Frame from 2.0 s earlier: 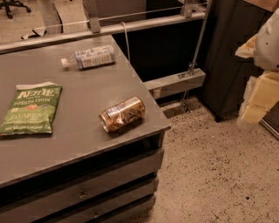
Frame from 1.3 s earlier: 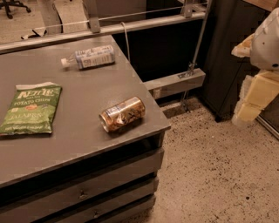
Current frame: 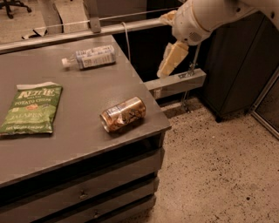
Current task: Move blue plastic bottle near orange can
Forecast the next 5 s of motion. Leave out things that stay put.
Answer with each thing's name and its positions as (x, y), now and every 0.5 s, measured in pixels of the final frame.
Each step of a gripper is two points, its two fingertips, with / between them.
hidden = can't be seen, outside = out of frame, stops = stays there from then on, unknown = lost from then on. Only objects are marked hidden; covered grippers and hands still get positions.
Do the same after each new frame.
clear plastic bottle with blue label: (90, 57) (90, 57) (90, 57) (90, 57) (90, 57) (90, 57) (90, 57) (91, 59) (94, 62) (99, 69) (107, 81)
robot gripper with yellow fingers: (160, 19)/(160, 76) (158, 18)/(156, 75) (145, 18)/(139, 70) (130, 20)/(121, 66) (119, 29)/(109, 68) (113, 31)/(104, 68) (106, 35)/(99, 66) (103, 43)/(100, 62) (107, 47)/(106, 63) (111, 53)/(114, 68) (118, 64)/(127, 78)

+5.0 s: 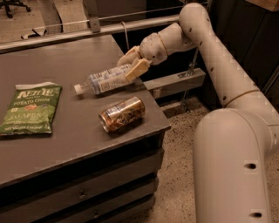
clear plastic bottle with blue label: (107, 81) (115, 87) (117, 88) (116, 89) (113, 89) (110, 84) (110, 82) stops
robot gripper with yellow fingers: (118, 64)/(127, 78) (125, 69)/(136, 83) (127, 70)/(140, 84) (125, 71)/(139, 86) (122, 70)/(135, 86) (118, 63)/(132, 82) (116, 53)/(135, 86) (116, 49)/(141, 88) (117, 57)/(136, 85) (118, 64)/(132, 82) (117, 65)/(130, 80)

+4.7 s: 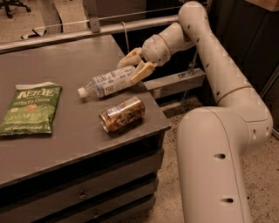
clear plastic bottle with blue label: (109, 82) (108, 80) (107, 77) (106, 76) (107, 78) (112, 87) (117, 94) (119, 95) (120, 93) stops
robot gripper with yellow fingers: (118, 67)/(131, 81) (117, 64)/(130, 79) (116, 61)/(129, 76) (115, 59)/(129, 75) (116, 61)/(130, 77) (121, 69)/(136, 84) (126, 78)/(141, 92) (128, 79)/(142, 94) (128, 78)/(141, 94) (127, 74)/(145, 97) (126, 64)/(156, 101)

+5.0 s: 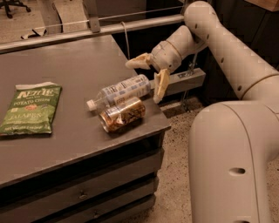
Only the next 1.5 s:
robot gripper with yellow fingers: (126, 64)/(156, 101) (140, 61)/(170, 99) (164, 45)/(191, 87) (190, 22)/(205, 77)

